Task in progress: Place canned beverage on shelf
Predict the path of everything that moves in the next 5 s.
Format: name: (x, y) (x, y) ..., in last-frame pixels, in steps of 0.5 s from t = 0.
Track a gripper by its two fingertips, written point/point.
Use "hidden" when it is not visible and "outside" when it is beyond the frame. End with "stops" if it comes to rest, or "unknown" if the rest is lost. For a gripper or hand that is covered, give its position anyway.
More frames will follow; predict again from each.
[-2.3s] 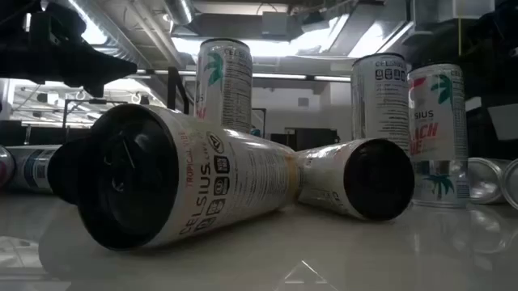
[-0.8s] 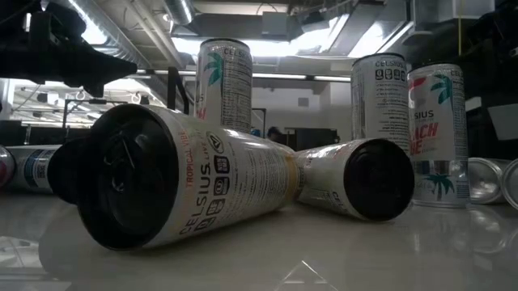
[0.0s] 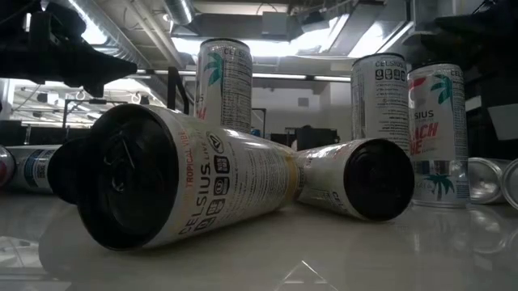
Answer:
white Celsius Peach Vibe can: (439, 136) (439, 136) (439, 136) (439, 136) (439, 136) (439, 136) (439, 136) (439, 136) (439, 136) (439, 135) (431, 117)
robot's right gripper: (438, 20)/(421, 38) outside/(421, 17) outside outside/(386, 6) (397, 7)/(412, 32) (425, 45)/(439, 60) (414, 60)/(434, 69) (418, 79)/(439, 85) (420, 99)/(442, 103) (426, 96)/(441, 101) (423, 75)/(430, 87)

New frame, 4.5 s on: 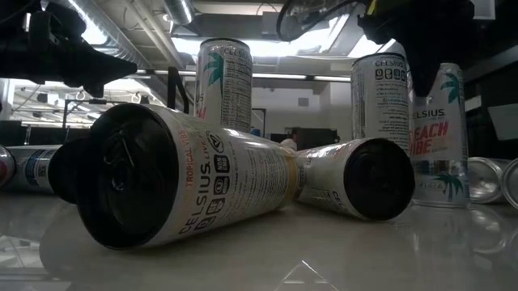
white Celsius Peach Vibe can: (439, 135) (431, 117) (404, 96) (373, 93) (358, 111) (355, 133) (351, 136) stops
robot's right gripper: (426, 96)/(441, 101) (423, 75)/(430, 87) (394, 54)/(394, 70) (362, 55)/(361, 64) (351, 87)/(349, 91) (352, 113)/(351, 116) (347, 115)/(345, 117) (347, 115)/(345, 118) (347, 115)/(345, 118) (348, 115)/(345, 118) (351, 101)/(349, 103)

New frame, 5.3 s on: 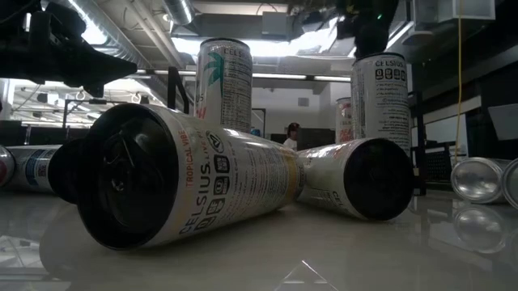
robot's right gripper: (357, 79)/(357, 82) outside/(384, 20) outside outside outside outside outside outside outside outside outside

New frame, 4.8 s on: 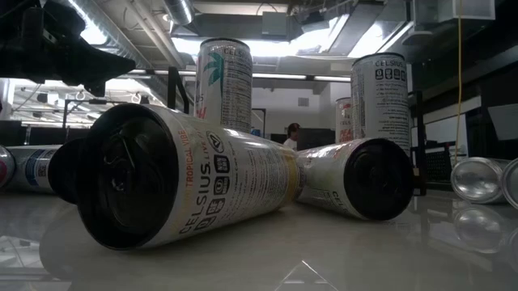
silver can with red markings: hidden (422, 23) (423, 18) (419, 7) (390, 9) (363, 39) hidden hidden hidden hidden hidden
robot's right gripper: outside outside/(415, 0) outside/(412, 2) outside outside (373, 26)/(365, 33) (375, 68)/(369, 73) (373, 97)/(368, 100) (375, 108)/(369, 111) (372, 110)/(366, 111) (371, 111)/(366, 112)

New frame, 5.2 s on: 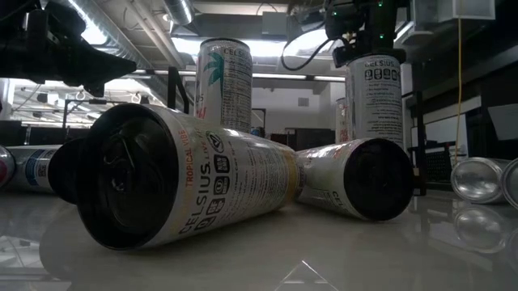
robot's left gripper: (136, 68)/(136, 68) (136, 68)/(136, 68) (133, 26)/(133, 26) (137, 4)/outside outside (181, 21)/(193, 9) (228, 71)/(239, 59) (253, 104)/(265, 95) (248, 115)/(260, 110) (243, 124)/(256, 120) (241, 131)/(254, 127)
robot's right gripper: (371, 111)/(366, 112) (372, 111)/(365, 112) (376, 90)/(369, 93) (382, 61)/(378, 69) stops

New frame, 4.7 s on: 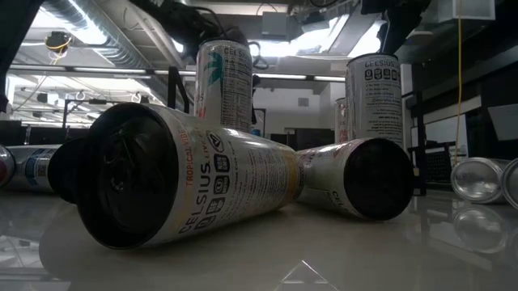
robot's left gripper: (241, 129)/(253, 125) (245, 129)/(257, 124) (247, 125)/(260, 122) (251, 135)/(263, 132) (251, 137)/(263, 136) (250, 128)/(262, 127) (249, 129)/(260, 127) (249, 136)/(260, 134) (251, 137)/(261, 135) stops

